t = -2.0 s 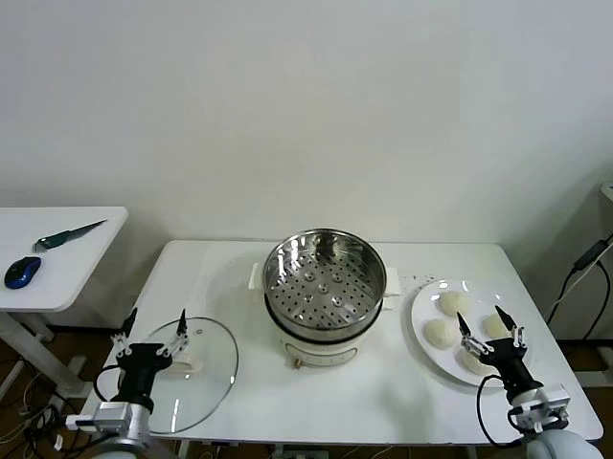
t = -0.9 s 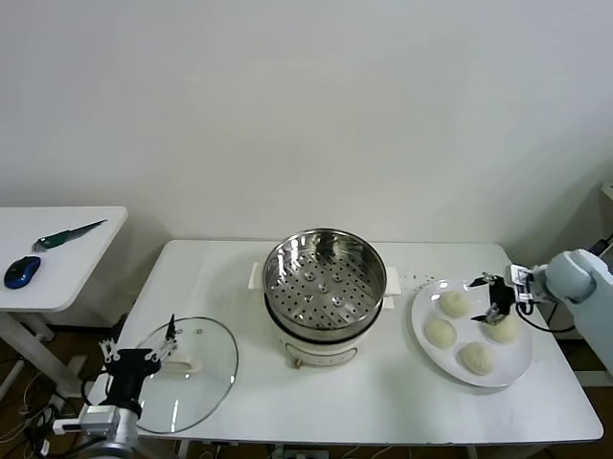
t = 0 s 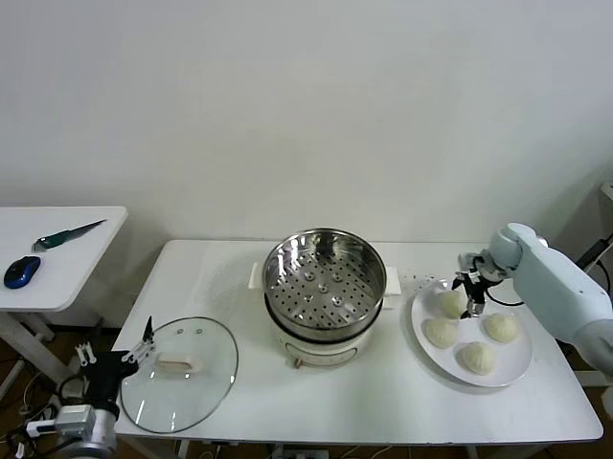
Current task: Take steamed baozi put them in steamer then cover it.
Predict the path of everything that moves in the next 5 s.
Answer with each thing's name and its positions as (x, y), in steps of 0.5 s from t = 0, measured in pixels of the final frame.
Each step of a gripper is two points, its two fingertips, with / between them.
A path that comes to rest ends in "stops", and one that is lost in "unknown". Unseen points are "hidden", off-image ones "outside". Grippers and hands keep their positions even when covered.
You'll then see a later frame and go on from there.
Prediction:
white baozi: (454, 304) (451, 303) (446, 275) (402, 223) (341, 234) (327, 257) (325, 266) stops
robot's left gripper: (99, 318)/(148, 316) (93, 321)/(143, 318) (88, 326)/(138, 322) (95, 332)/(145, 328) (95, 337)/(145, 333) (92, 343)/(141, 338) (92, 347)/(141, 343) (96, 346)/(145, 342) (98, 343)/(147, 339) (94, 346)/(144, 342) (92, 352)/(141, 347)
robot's right gripper: (454, 293)/(462, 322) (454, 295)/(461, 318) (437, 251)/(449, 275) (368, 209)/(391, 229) (318, 237)/(347, 244) (313, 265)/(342, 266) (312, 262)/(346, 264) (352, 233)/(385, 249) (434, 266)/(450, 300) (453, 310)/(462, 344) (443, 318)/(450, 350)

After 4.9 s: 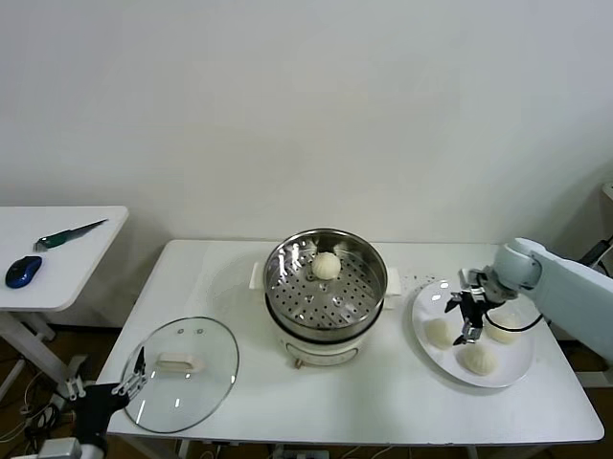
white baozi: (440, 333) (440, 333) (439, 319) (420, 261) (357, 239) (332, 249) (317, 268) (301, 286) stops
robot's left gripper: (92, 351)/(142, 346) (92, 352)/(141, 347) (91, 351)/(141, 347) (103, 348)/(152, 345) (119, 340)/(167, 341) (120, 337)/(168, 340) (121, 341)/(169, 343) (119, 342)/(167, 345) (120, 340)/(168, 342) (117, 344)/(165, 346) (113, 350)/(161, 351)
robot's right gripper: (446, 316)/(453, 348) (441, 323)/(447, 352) (443, 305)/(448, 331) (416, 234)/(420, 261) (350, 225)/(354, 252) (304, 257)/(310, 284) (299, 275)/(305, 304) (313, 260)/(322, 292) (397, 255)/(408, 290) (462, 309)/(474, 344) (480, 339)/(493, 374)

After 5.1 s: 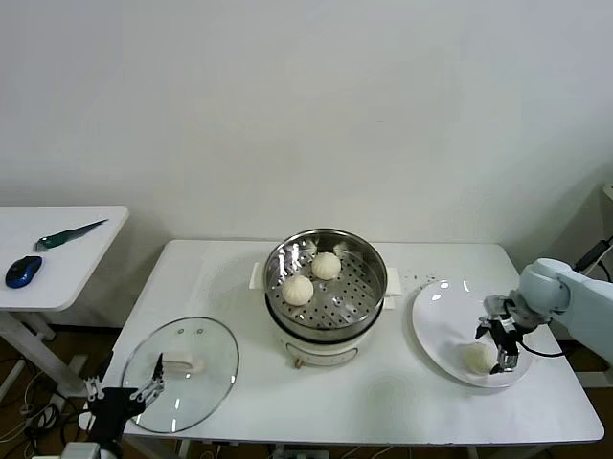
white baozi: (478, 358) (471, 334) (463, 310) (418, 300) (365, 293) (339, 296) (332, 305) (328, 311) stops
robot's right gripper: (479, 342)/(492, 377) (475, 346)/(486, 374) (459, 304)/(473, 330) (396, 243)/(424, 259) (339, 276)/(370, 278) (316, 314)/(347, 309) (313, 308)/(350, 304) (351, 250)/(386, 265) (443, 261)/(460, 294) (494, 302)/(506, 335) (507, 313)/(517, 346)

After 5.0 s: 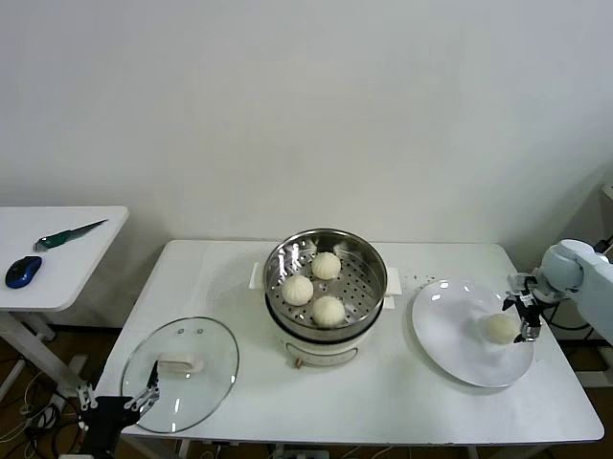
white baozi: (501, 327) (499, 327) (494, 313) (431, 248) (377, 237) (356, 265) (352, 283) stops
robot's left gripper: (106, 357)/(156, 359) (104, 356)/(155, 356) (104, 356)/(155, 356) (116, 353)/(165, 354) (127, 346)/(175, 347) (127, 342)/(175, 343) (130, 337)/(177, 339) (130, 334)/(177, 336) (126, 331)/(173, 333) (116, 327)/(165, 331) (111, 317)/(152, 335)
robot's right gripper: (507, 313)/(517, 346) (503, 317)/(511, 345) (495, 299)/(501, 326) (434, 225)/(438, 251) (369, 227)/(375, 253) (356, 258)/(362, 284) (353, 269)/(360, 297) (351, 259)/(360, 290) (356, 221)/(357, 256) (371, 211)/(352, 240) (425, 223)/(394, 240)

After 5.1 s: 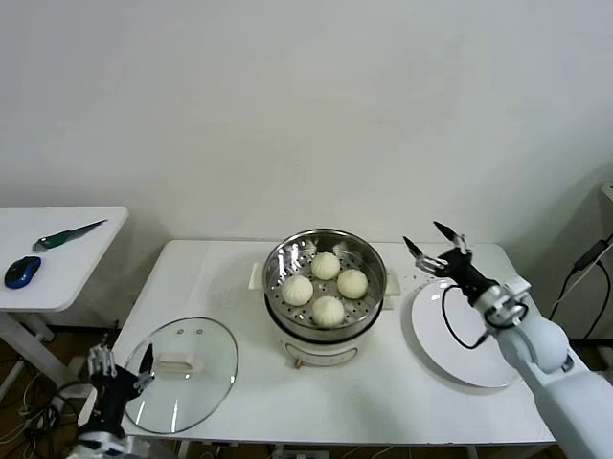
glass lid with white handle: (179, 375) (179, 375) (179, 375) (179, 375) (179, 374) (175, 368) (172, 349) (214, 317) (255, 285) (303, 269) (324, 272)
robot's left gripper: (117, 319)/(152, 340) (159, 340)/(170, 366) (173, 345)/(180, 369) (173, 332)/(179, 355) (180, 324)/(185, 342) (180, 330)/(182, 334) (166, 309)/(167, 311) (183, 262)/(184, 264) (253, 234)/(253, 237) (302, 228)/(302, 230) (326, 234)/(327, 237)
robot's right gripper: (440, 230)/(408, 244) (472, 266)/(438, 275) (480, 279)/(445, 287) (479, 285)/(444, 294) (475, 288)/(440, 298) (474, 288)/(439, 298) (480, 284)/(445, 294) (483, 281)/(448, 291) (490, 286)/(455, 295) (504, 292)/(468, 300) (511, 294)/(475, 302)

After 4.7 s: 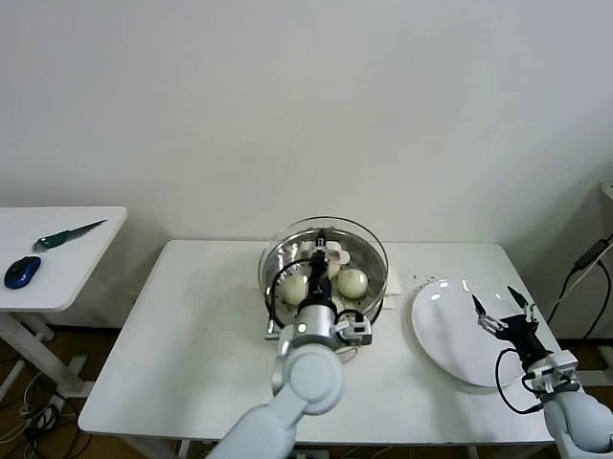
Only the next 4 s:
robot's left gripper: (319, 230)/(319, 232) (325, 234)/(326, 237) (325, 237)/(326, 240) (326, 240)/(326, 243) (325, 241)/(325, 245) (320, 234)/(321, 255) (286, 246)/(295, 274) (186, 272)/(220, 291) (145, 310)/(190, 314)

